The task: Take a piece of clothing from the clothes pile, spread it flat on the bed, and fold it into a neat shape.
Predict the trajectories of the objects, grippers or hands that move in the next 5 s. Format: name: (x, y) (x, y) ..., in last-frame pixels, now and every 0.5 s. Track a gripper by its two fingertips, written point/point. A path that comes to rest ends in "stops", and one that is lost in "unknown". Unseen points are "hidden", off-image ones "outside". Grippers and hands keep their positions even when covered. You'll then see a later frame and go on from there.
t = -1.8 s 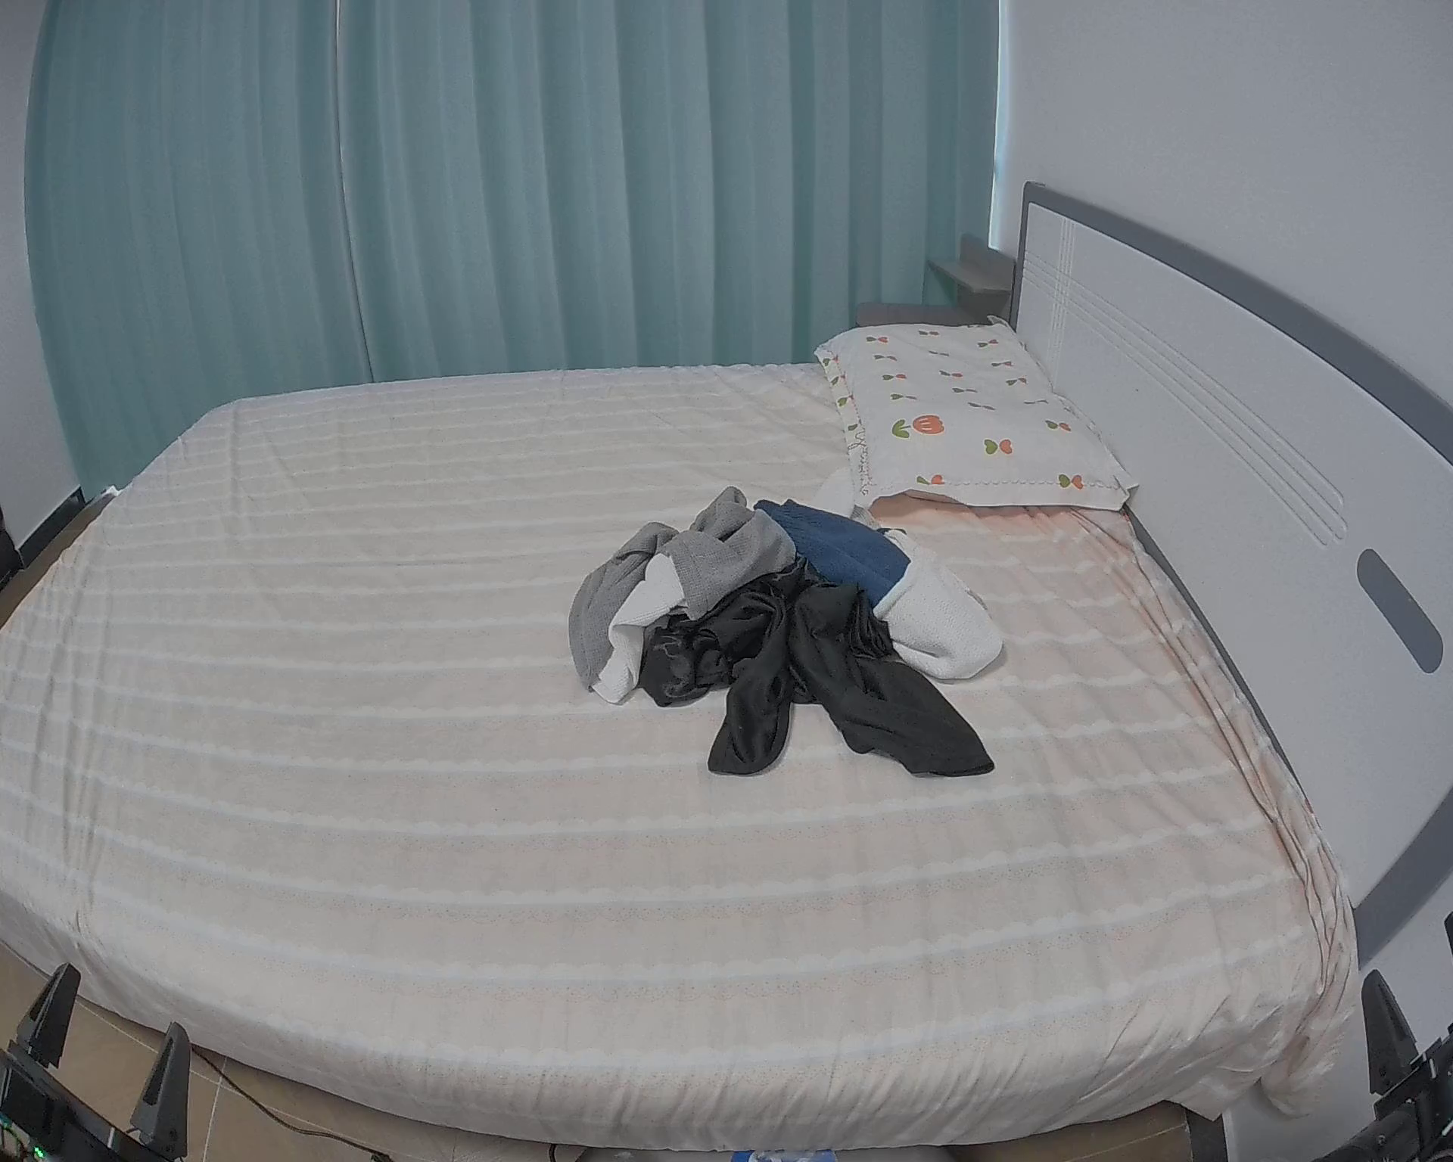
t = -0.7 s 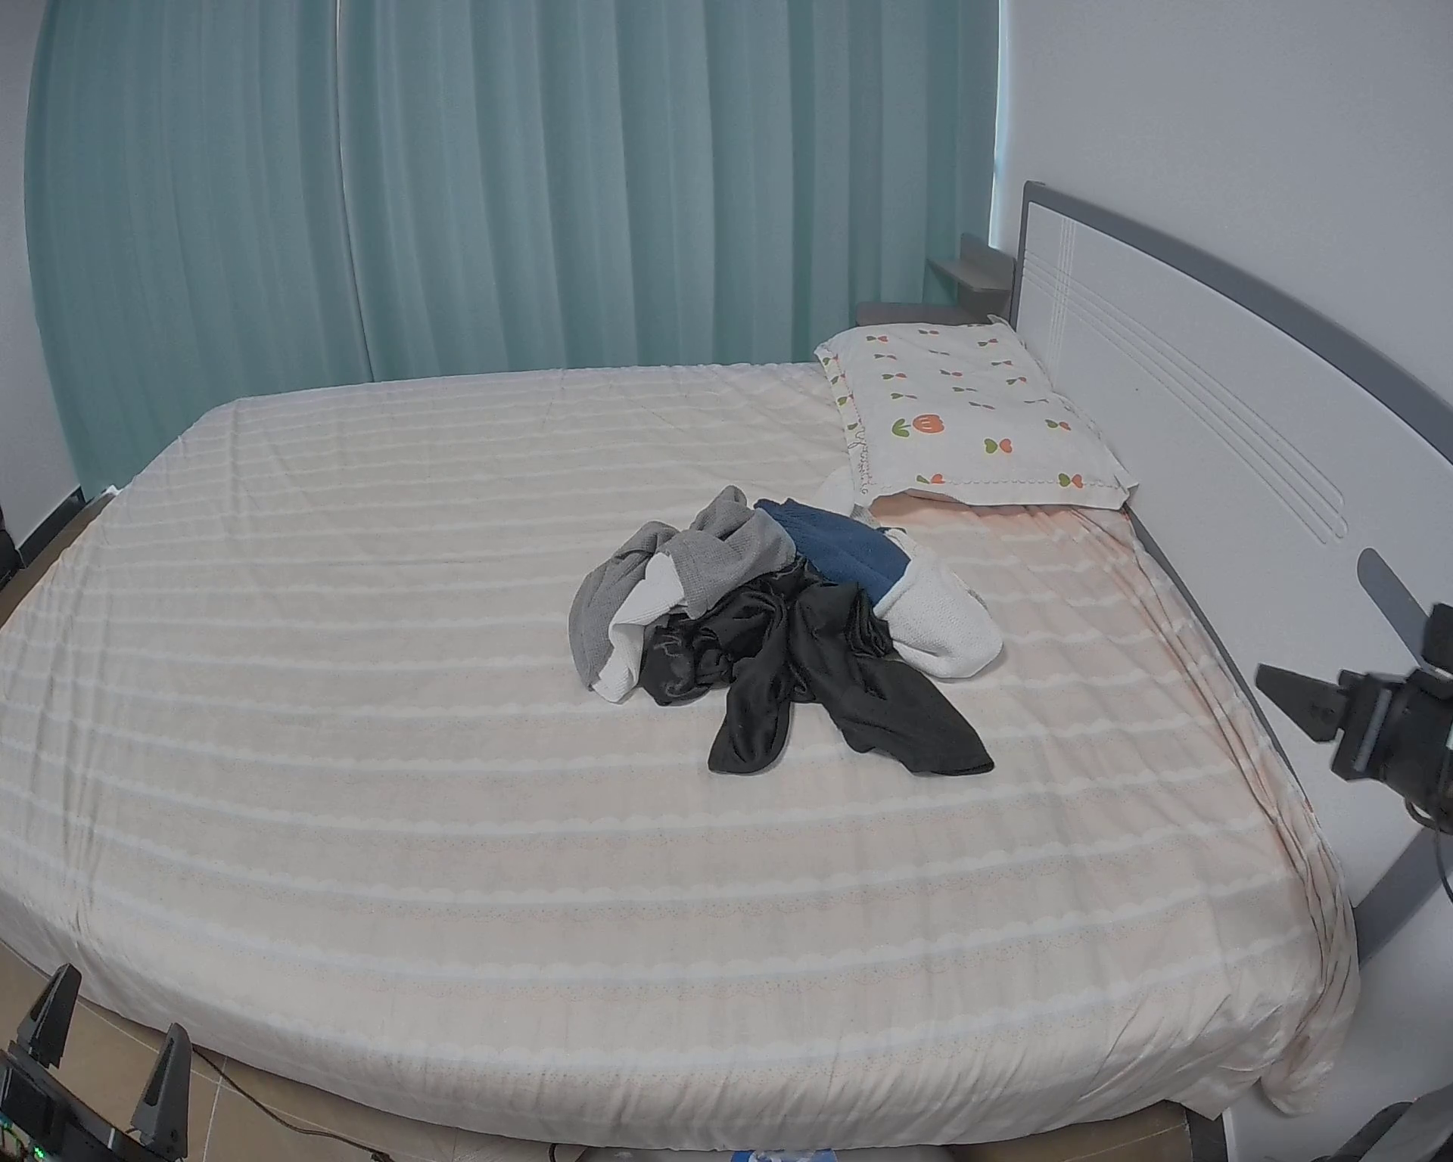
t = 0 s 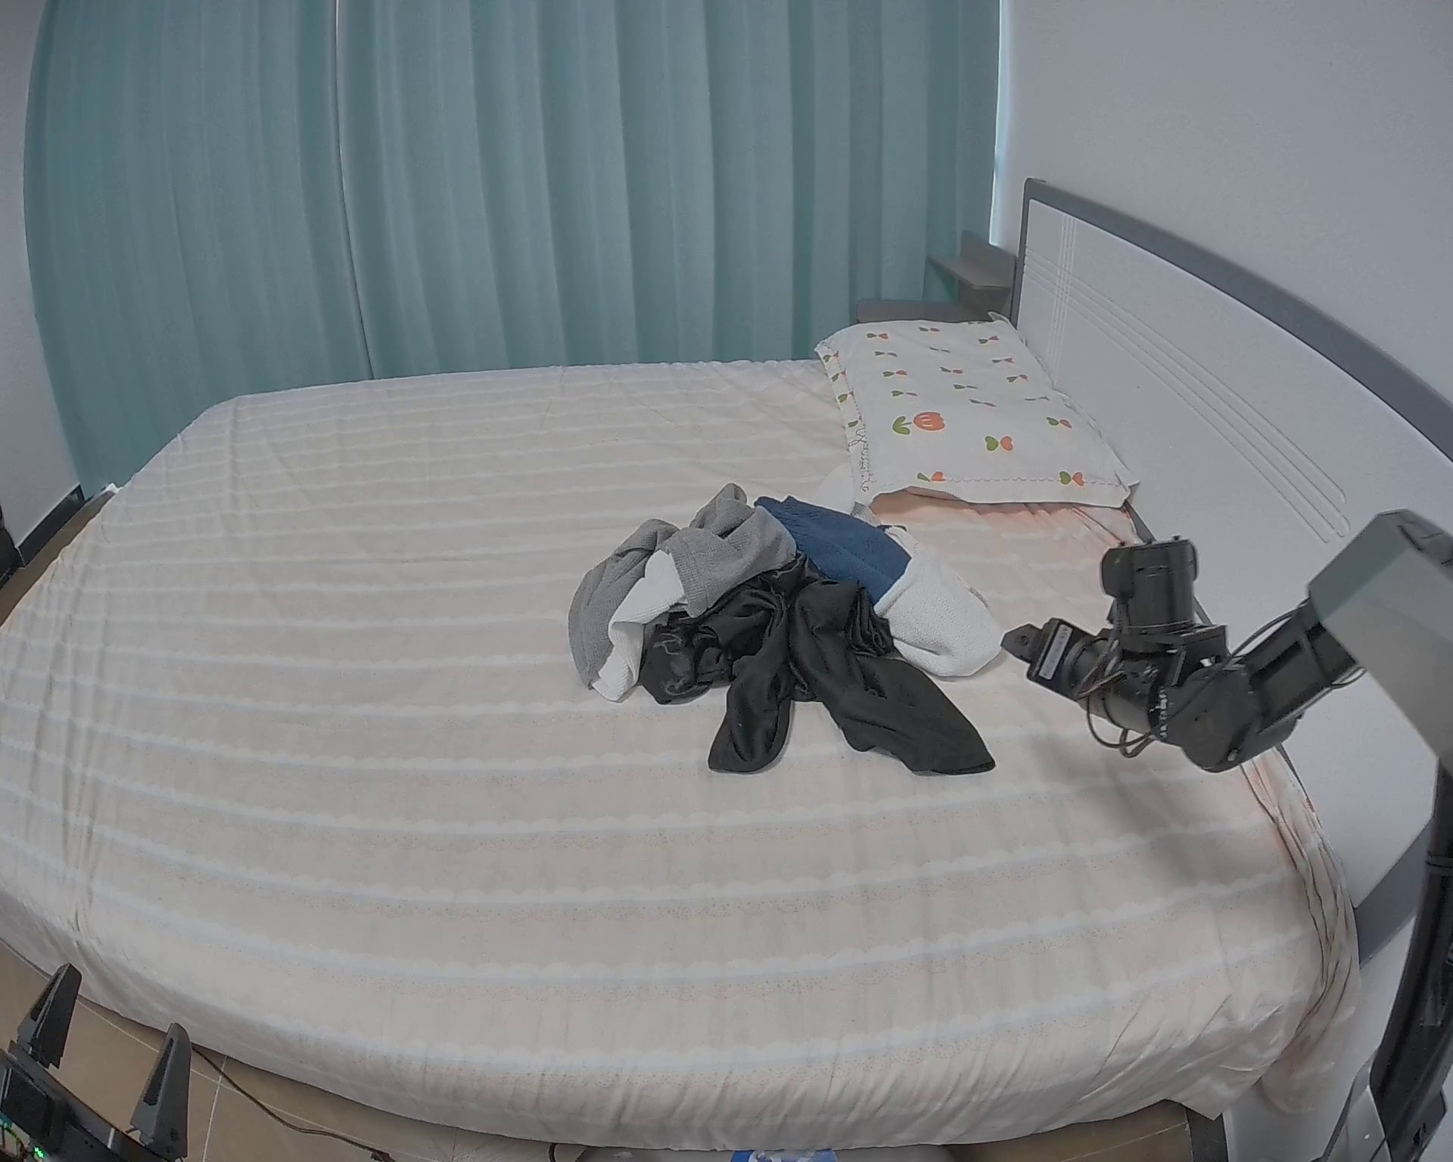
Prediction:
black T-shirt: (835, 676) (835, 676) (835, 676) (835, 673) (844, 678) (866, 692) (880, 703) (884, 707) (887, 705) (889, 700) (934, 674)
robot's left gripper: (75, 968)/(177, 1026) (75, 968)/(177, 1026) (75, 968)/(177, 1026) (75, 968)/(177, 1026) (74, 968)/(176, 1025) (11, 906)/(98, 972) (95, 771)/(193, 860) (384, 739)/(506, 786) (685, 783)/(818, 801) (730, 760)/(854, 748) (714, 778)/(825, 752)
robot's right gripper: (1007, 636)/(1089, 679) (953, 699)/(1030, 735) (923, 710)/(999, 744) (954, 720)/(959, 722) (959, 696)/(964, 699) (988, 602)/(993, 606) (982, 472)/(987, 477) (966, 443)/(971, 449) (920, 501)/(925, 506) (920, 465)/(924, 471) (1060, 206)/(1061, 217)

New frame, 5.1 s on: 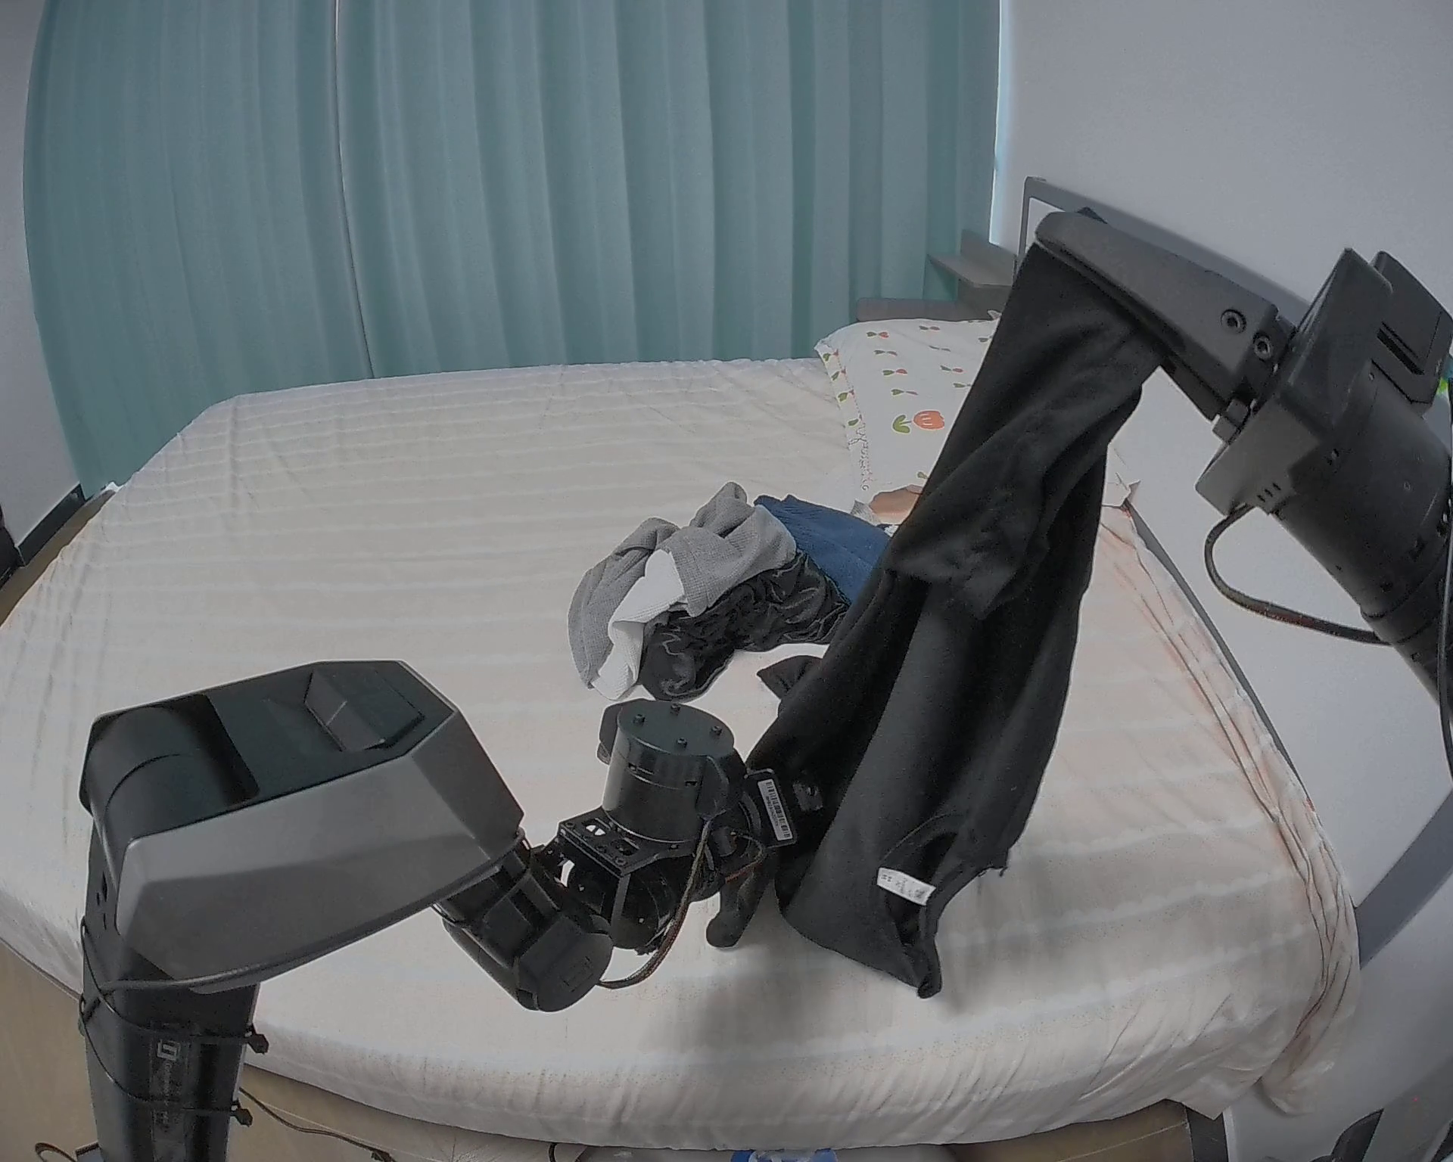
black T-shirt: (944, 667) (951, 672) (896, 764) (820, 816) (780, 847) (767, 839) (763, 825) (766, 812) stops
robot's left gripper: (709, 784)/(819, 758) (726, 800)/(733, 798) (695, 729)/(702, 726) (563, 710)/(570, 704) (546, 743)/(552, 736) (545, 745)/(550, 738) (528, 721)/(532, 713) (515, 704)/(519, 696) (494, 691)/(497, 682) (479, 678)/(482, 669) (476, 678)/(479, 669)
robot's right gripper: (1078, 195)/(1078, 206) (1114, 207)/(1115, 217) (1054, 418)/(1056, 424) (1055, 554)/(1058, 559) (1054, 621)/(1056, 627) (1068, 610)/(1071, 616) (1075, 600)/(1078, 606) (1089, 576)/(1092, 582) (1095, 550)/(1098, 556) (1105, 524)/(1108, 531) (1121, 507)/(1124, 514)

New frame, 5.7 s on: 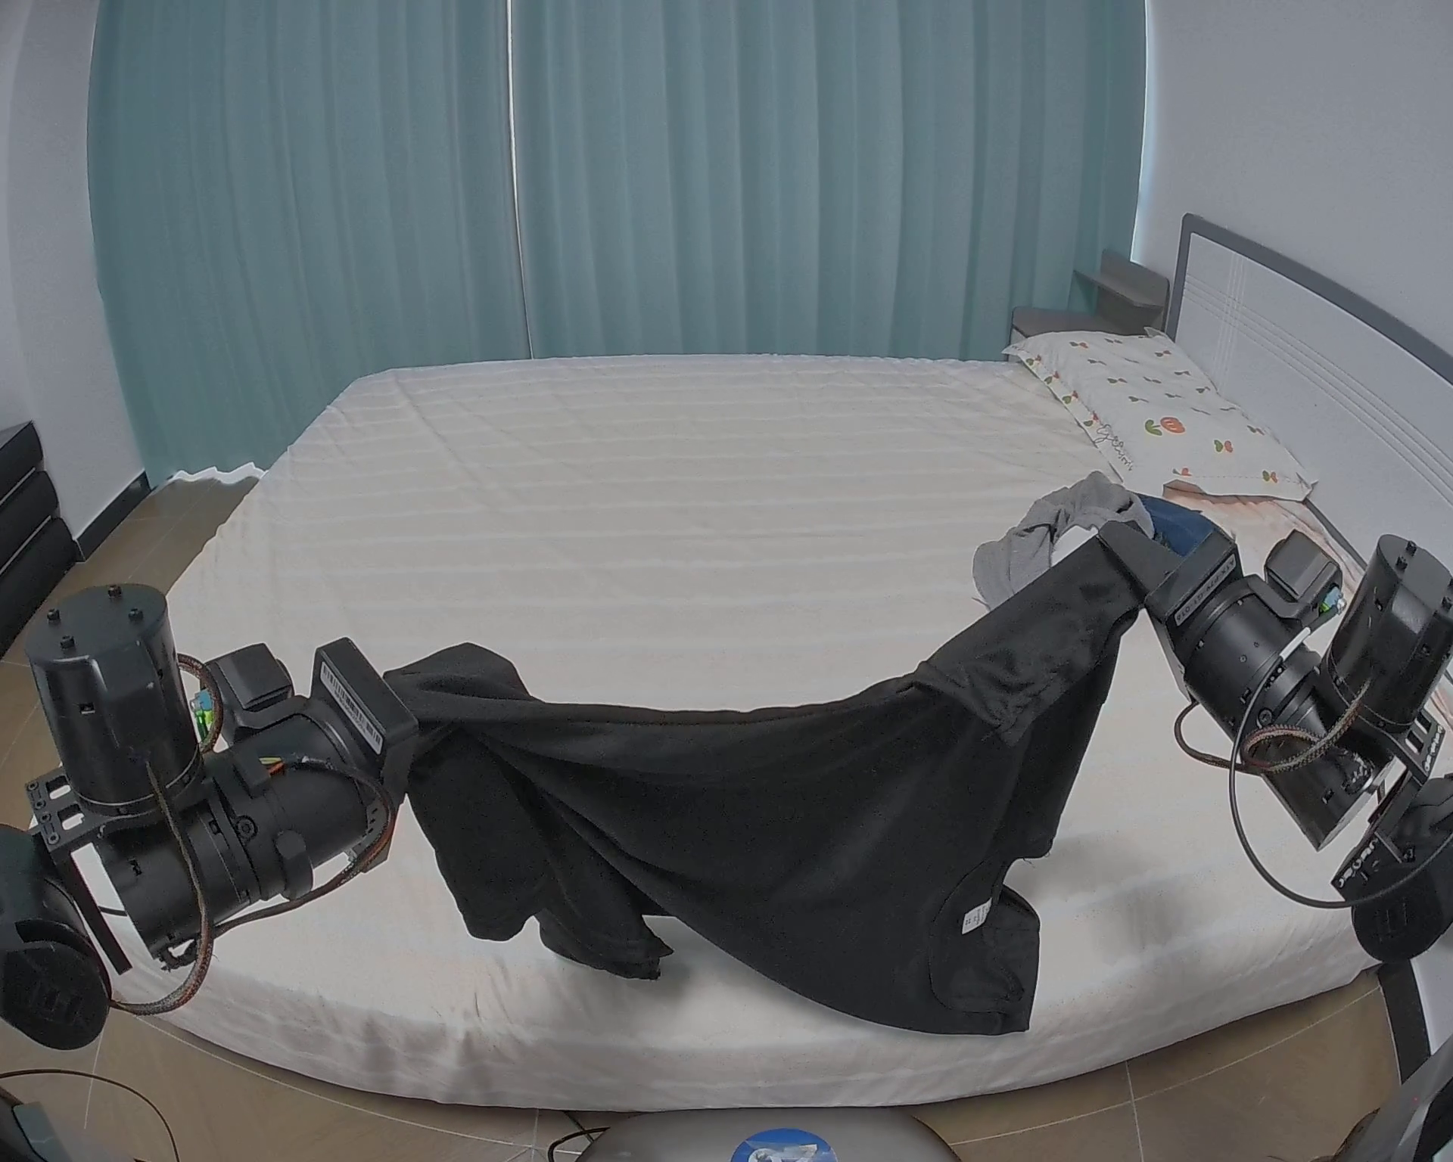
black T-shirt: (776, 810) (778, 795) (787, 747) (816, 722) (833, 764) (828, 785) (823, 806) (801, 850) (783, 881) (776, 886) (777, 891)
robot's left gripper: (489, 696)/(492, 688) (487, 694)/(491, 685) (437, 655)/(440, 645) (429, 632)/(431, 622) (487, 683)/(490, 674) (529, 670)/(533, 661) (568, 689)/(572, 681) (586, 713)/(589, 706) (553, 761)/(591, 668) (503, 743)/(550, 658) (487, 768)/(538, 689)
robot's right gripper: (1119, 520)/(1122, 527) (1135, 523)/(1137, 529) (1256, 404)/(1257, 411) (1333, 328)/(1333, 337) (1226, 378)/(1227, 385) (1114, 315)/(1118, 321) (1015, 327)/(1020, 332) (950, 451)/(962, 458) (916, 590)/(991, 624) (987, 574)/(1044, 631) (993, 629)/(1050, 688)

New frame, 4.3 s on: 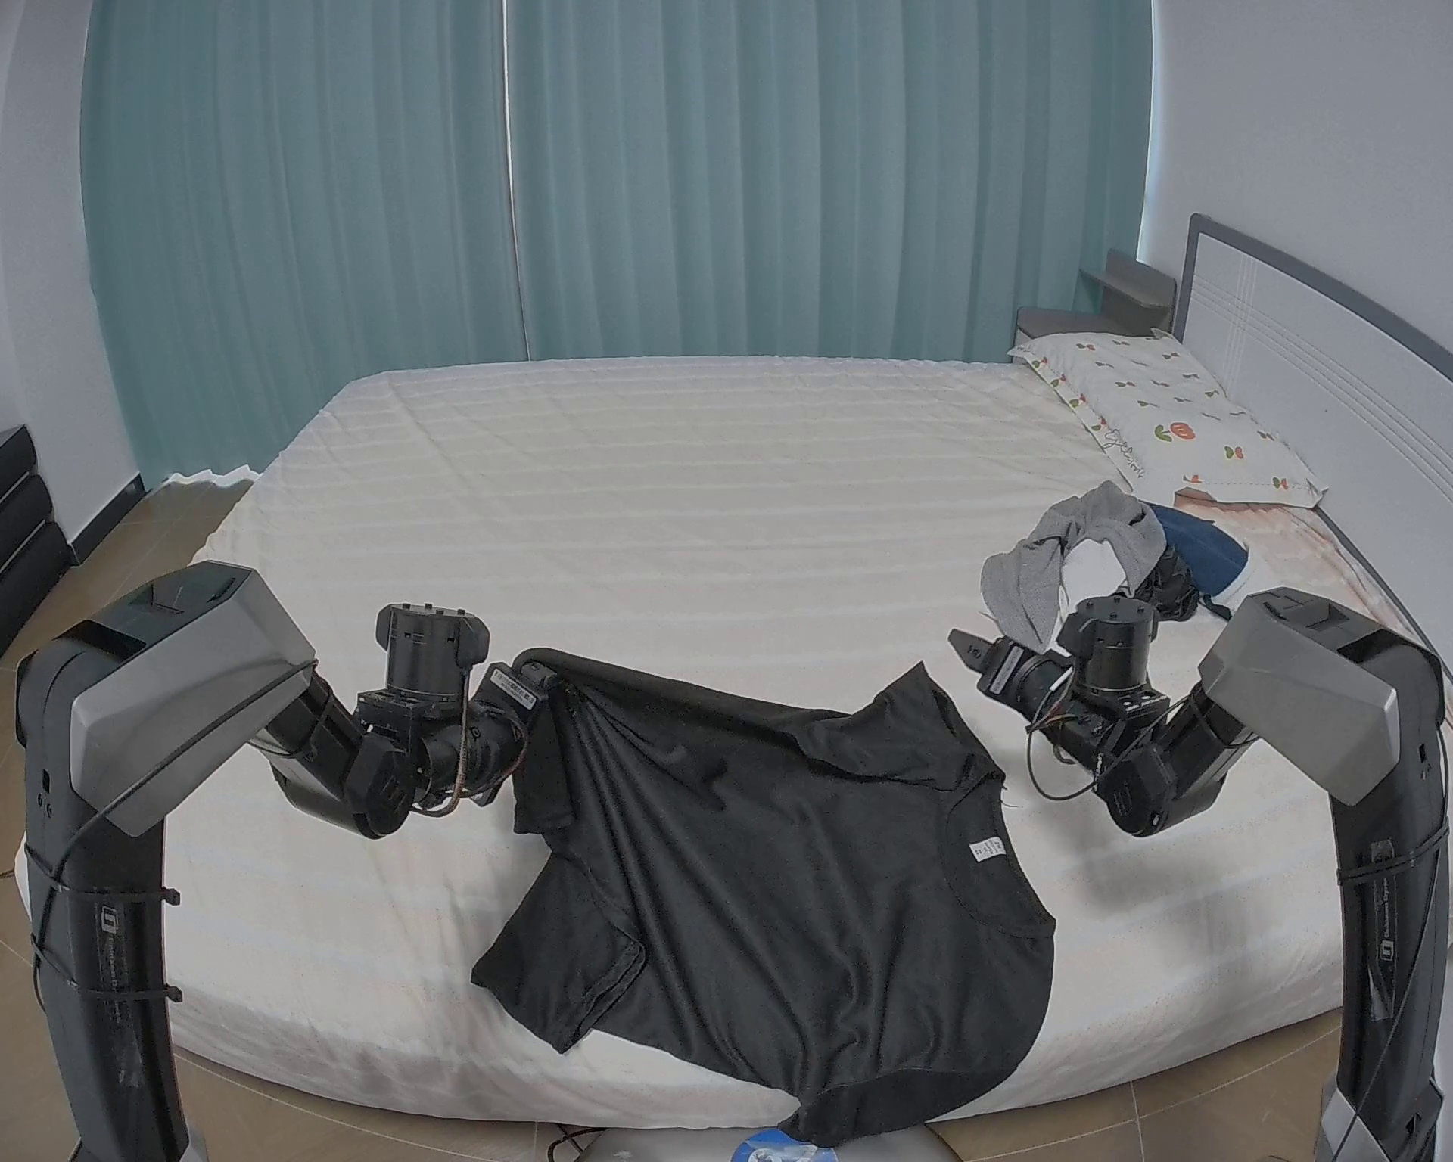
black T-shirt: (779, 890) (774, 885) (779, 899) (773, 900) (771, 895) (767, 892) (771, 890) (825, 854) (829, 851) (828, 847) (825, 830)
robot's left gripper: (513, 759)/(560, 675) (488, 737)/(533, 652) (509, 787)/(560, 705) (465, 837)/(540, 768) (453, 802)/(525, 727) (456, 804)/(527, 725) (452, 800)/(523, 722) (438, 763)/(494, 676) (437, 784)/(490, 697) (443, 829)/(502, 741) (506, 885)/(571, 792)
robot's right gripper: (963, 621)/(1033, 660) (999, 591)/(1052, 653) (980, 686)/(1039, 740) (969, 712)/(1030, 763) (965, 721)/(1027, 772) (943, 720)/(1008, 765) (969, 708)/(973, 711) (1066, 634)/(1069, 637) (1024, 660)/(1058, 684) (1066, 649)/(1125, 697) (1062, 759)/(1124, 818)

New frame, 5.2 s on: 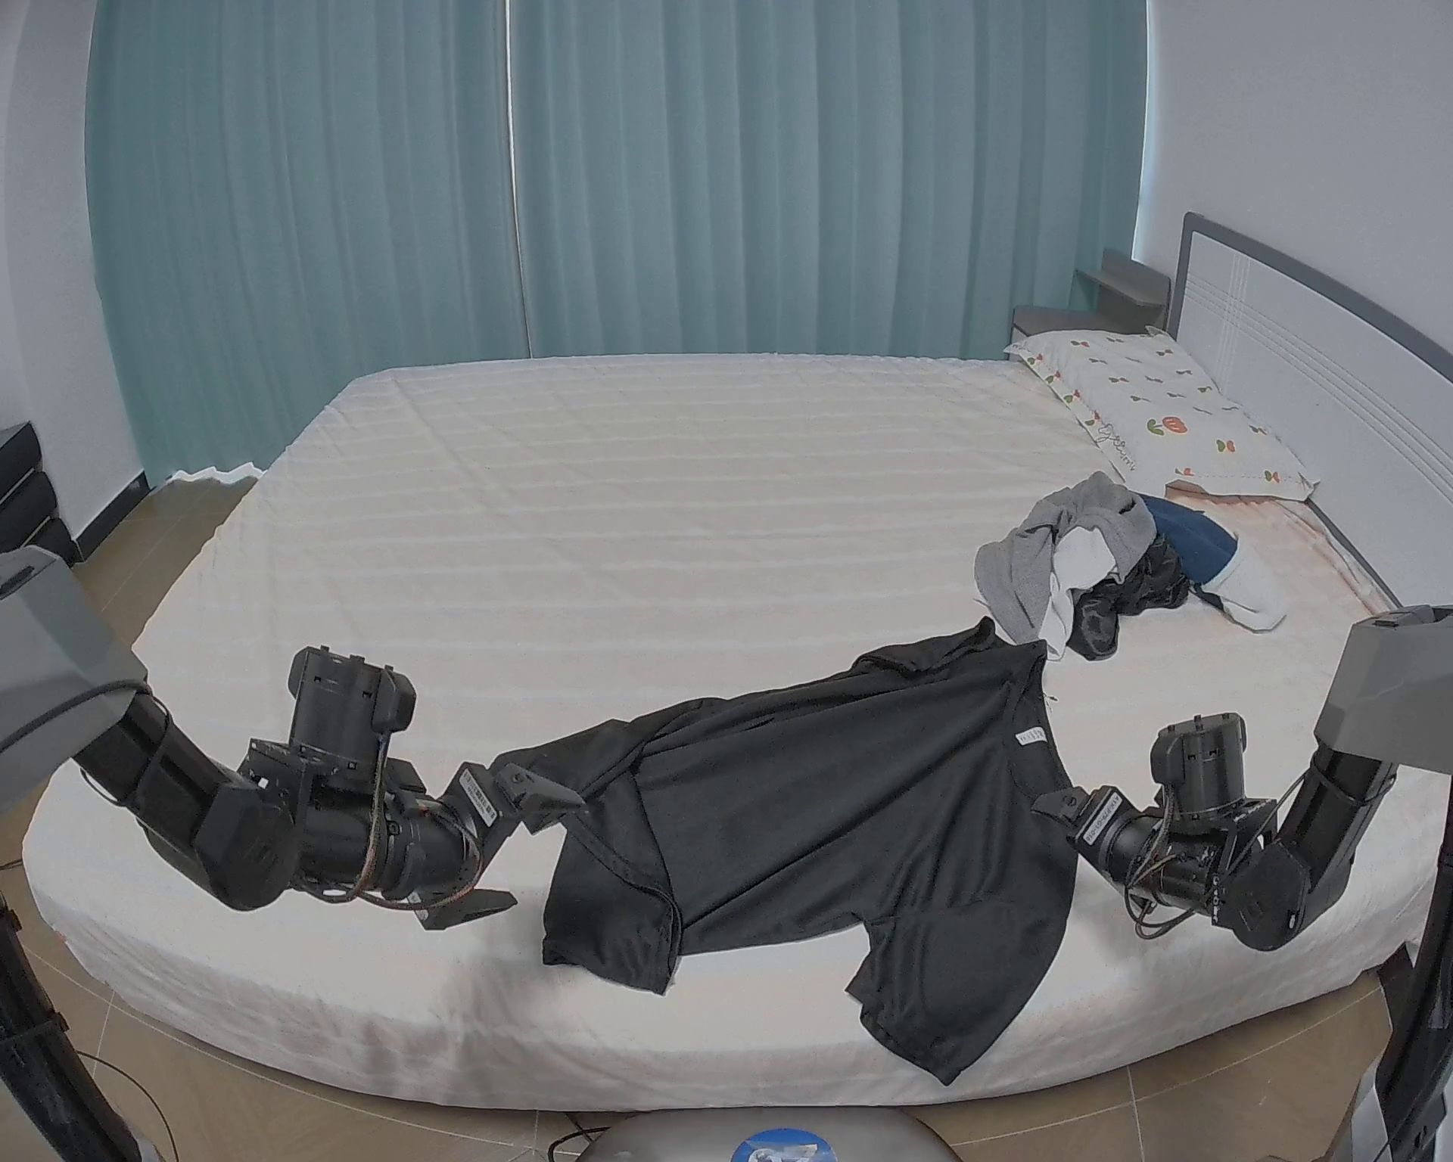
robot's left gripper: (511, 899)/(577, 809) (560, 882)/(639, 807) (615, 902)/(709, 845) (594, 916)/(700, 881) (606, 918)/(665, 900) (572, 889)/(578, 887) (502, 871)/(505, 866) (446, 850)/(448, 845) (440, 861)/(443, 856) (435, 876)/(438, 871) (436, 901)/(439, 896)
robot's right gripper: (1047, 798)/(1109, 862) (1045, 807)/(1099, 873) (1045, 832)/(1099, 896) (1040, 846)/(1095, 908) (1039, 848)/(1095, 910) (1039, 853)/(1096, 914) (1030, 858)/(1087, 917) (1008, 866)/(1070, 916) (1042, 901)/(1045, 903) (1109, 921)/(1113, 923) (1142, 925)/(1146, 926)

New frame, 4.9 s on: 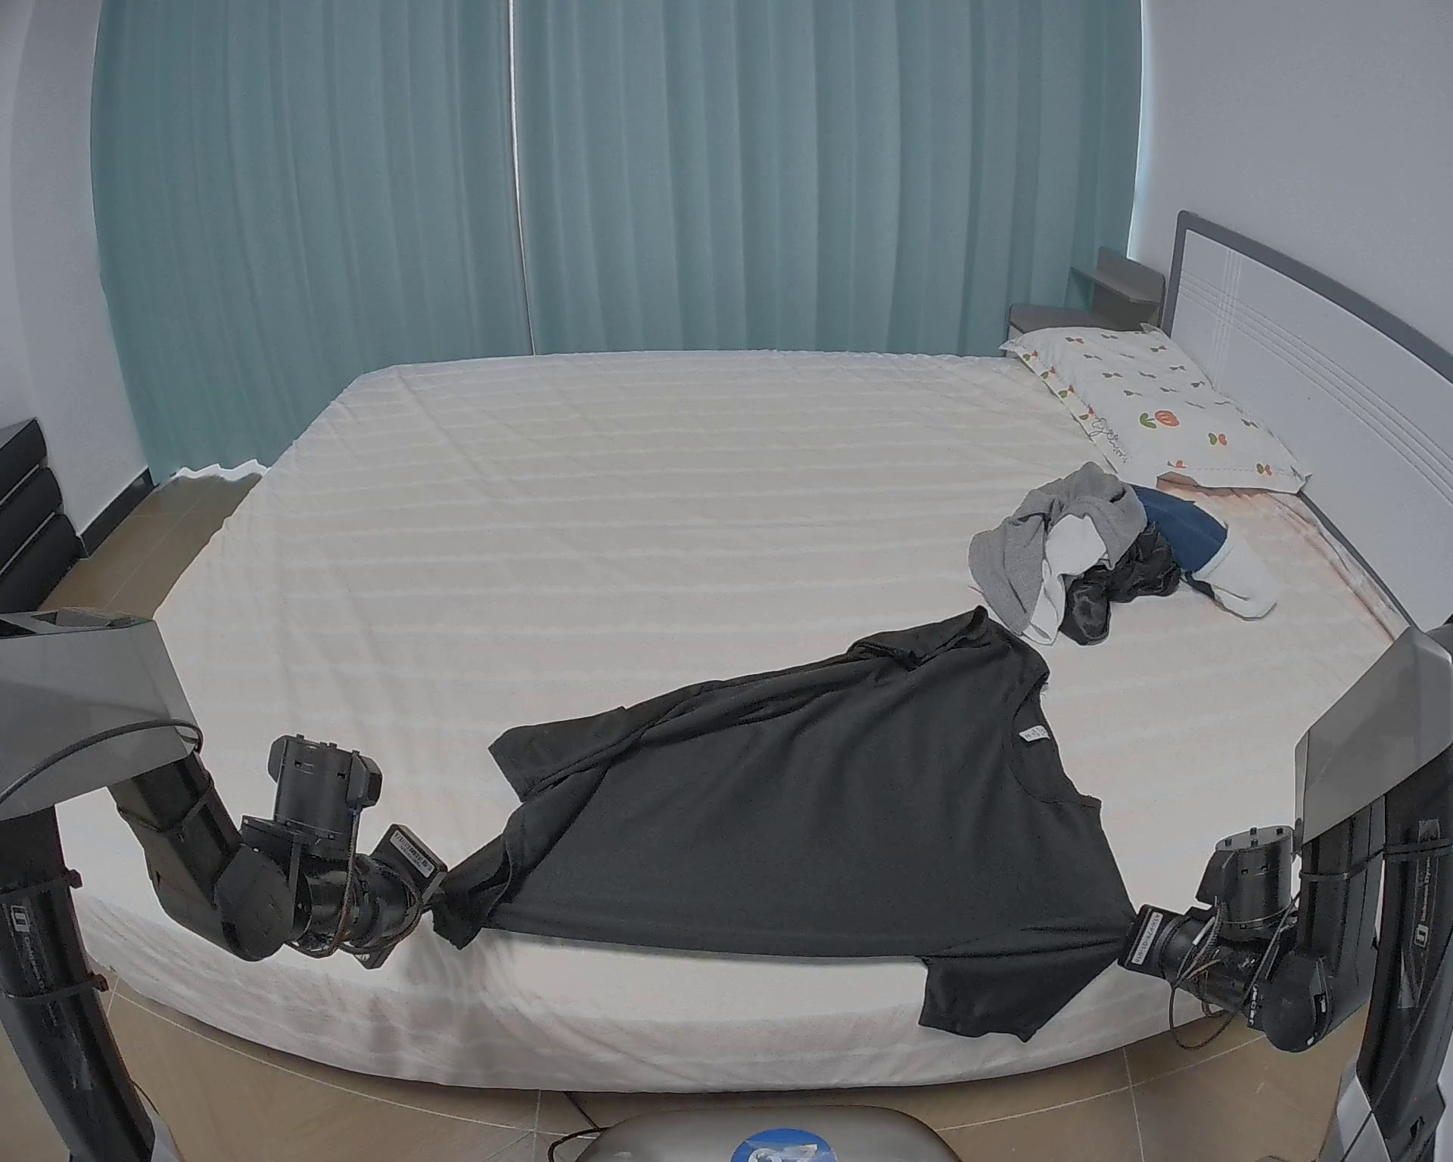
black T-shirt: (835, 822) (831, 833) (831, 851) (831, 869) (799, 876) (765, 881) (765, 881) (765, 881) (761, 878) (726, 857) (712, 847)
robot's left gripper: (433, 896)/(437, 891) (416, 934)/(473, 859) (425, 901)/(474, 814) (430, 900)/(477, 812) (436, 877)/(482, 788) (440, 803)/(495, 724) (434, 839)/(499, 774) (441, 835)/(496, 781) (439, 737)/(442, 733) (407, 625)/(409, 621) (406, 600)/(408, 596)
robot's right gripper: (1141, 922)/(1145, 923) (1100, 879)/(1169, 915) (1065, 820)/(1108, 888) (1048, 829)/(1085, 903) (1043, 836)/(1080, 910) (1034, 848)/(1072, 920) (1025, 860)/(1066, 930) stops

